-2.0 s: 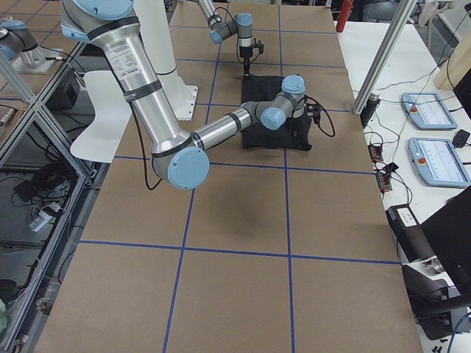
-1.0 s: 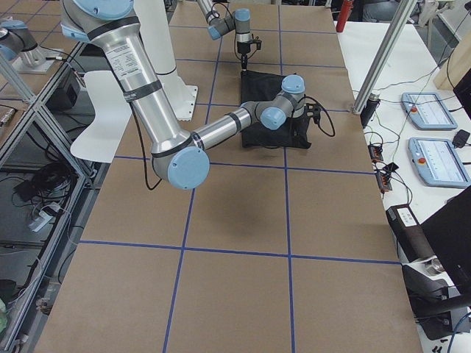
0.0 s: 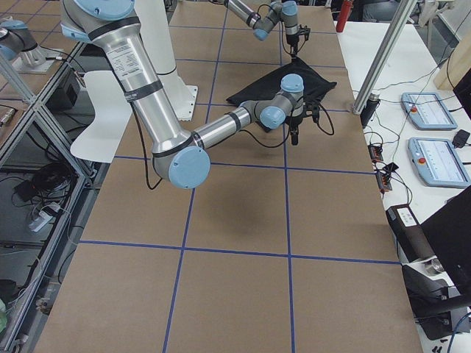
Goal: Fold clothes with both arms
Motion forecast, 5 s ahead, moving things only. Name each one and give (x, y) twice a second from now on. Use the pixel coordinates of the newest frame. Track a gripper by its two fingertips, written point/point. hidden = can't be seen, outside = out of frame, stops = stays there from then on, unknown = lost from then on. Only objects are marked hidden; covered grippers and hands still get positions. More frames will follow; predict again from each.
black garment: (281, 92) (287, 90) (291, 88) stops
robot's left gripper: (298, 62)/(298, 62) (312, 61)/(312, 62) (318, 50)/(315, 57) (312, 43)/(307, 50) stops
robot's right gripper: (294, 129)/(295, 144) (293, 128)/(294, 143) (292, 125)/(293, 140) (296, 111)/(297, 124) (293, 104)/(294, 117) (288, 105)/(288, 116) (284, 107)/(285, 116) (283, 108)/(284, 116) (283, 109)/(284, 115) (284, 110)/(284, 110) (278, 108)/(278, 108)

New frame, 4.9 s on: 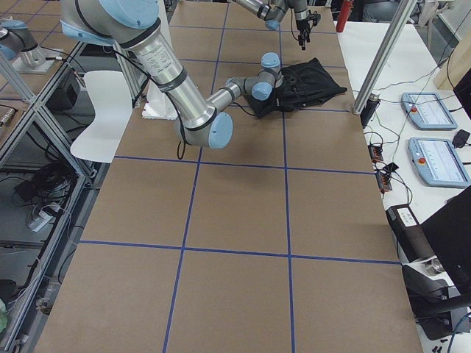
black garment: (292, 88) (282, 96) (273, 101) (264, 104) (261, 104) stops
robot's right gripper: (280, 107)/(280, 108) (257, 111)/(257, 112) (235, 107)/(235, 108) (231, 109)/(232, 113) (235, 96)/(235, 108) (234, 93)/(234, 101) (234, 97)/(234, 102) (235, 99)/(235, 99) (234, 108)/(234, 108) (225, 119)/(225, 119) (226, 115)/(226, 121)

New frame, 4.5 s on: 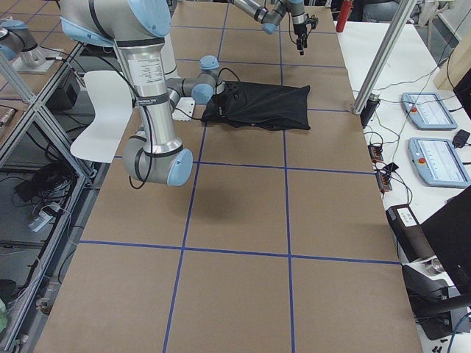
robot's left gripper: (306, 49)/(302, 55) (306, 49)/(302, 56) (289, 55)/(287, 60) (256, 62)/(255, 65) (230, 73)/(231, 76) (220, 76)/(221, 79) (217, 79)/(218, 81) (217, 81)/(218, 83) stops
robot's right gripper: (225, 119)/(225, 119) (226, 115)/(226, 121) (232, 104)/(231, 117) (232, 101)/(229, 115) (229, 101)/(225, 115) stops

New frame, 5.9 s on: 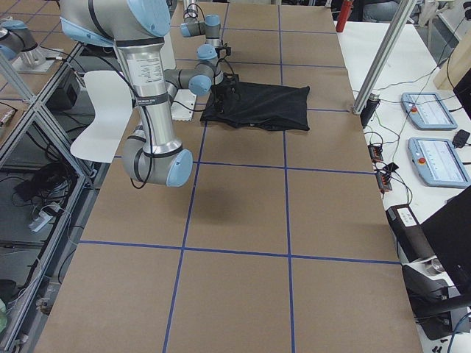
robot's right gripper: (226, 101)/(223, 114) (226, 101)/(223, 114) (225, 101)/(222, 114) (222, 104)/(218, 117) (224, 104)/(220, 117) (224, 109)/(220, 120) (225, 113)/(222, 123) (225, 114)/(222, 124) (225, 119)/(224, 121) (225, 117)/(225, 118) (222, 113)/(222, 113)

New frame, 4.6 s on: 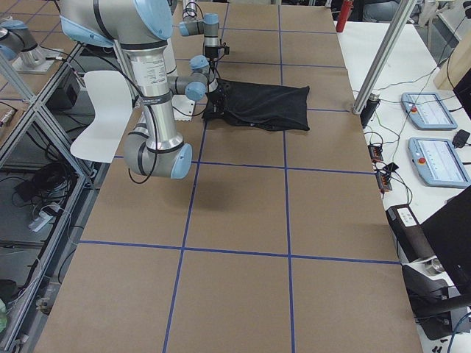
black garment: (259, 105) (250, 105) (246, 106) (242, 106) (242, 107) (248, 108) (253, 109) (257, 110) (262, 111) (265, 113) (266, 114)
robot's left gripper: (212, 82)/(212, 82) (208, 73)/(208, 73) (196, 60)/(196, 60) (205, 63)/(205, 63) (230, 71)/(230, 71) (256, 72)/(256, 72) (269, 74)/(270, 74) (277, 79)/(277, 79) (284, 86)/(284, 86) (287, 88)/(287, 88) (288, 82)/(291, 85)
robot's right gripper: (225, 116)/(225, 116) (218, 111)/(217, 112) (201, 99)/(201, 100) (213, 98)/(212, 99) (232, 99)/(232, 100) (239, 103)/(238, 104) (243, 106)/(243, 107) (254, 110)/(254, 111) (266, 118)/(266, 119) (272, 124)/(271, 125) (277, 117)/(275, 124)

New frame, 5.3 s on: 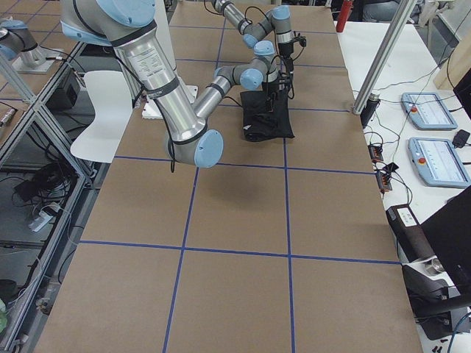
black garment: (266, 115) (266, 115) (266, 115) (266, 115) (267, 115) (270, 117) (273, 118) stops
robot's left gripper: (289, 74)/(291, 79) (289, 66)/(290, 72) (289, 65)/(289, 71) (289, 65)/(289, 70) (288, 65)/(289, 70) (288, 65)/(289, 70) (288, 65)/(289, 70) (287, 56)/(287, 63) (283, 32)/(280, 40) (277, 5)/(276, 13) outside/(268, 0)
robot's right gripper: (277, 102)/(273, 115) (255, 95)/(253, 105) (253, 106)/(252, 108) (268, 113)/(268, 113) (283, 113)/(283, 113) (300, 119)/(300, 119) (308, 113)/(308, 113) (303, 114)/(303, 118) (293, 117)/(296, 129) (290, 142)/(297, 158) (279, 177)/(287, 197)

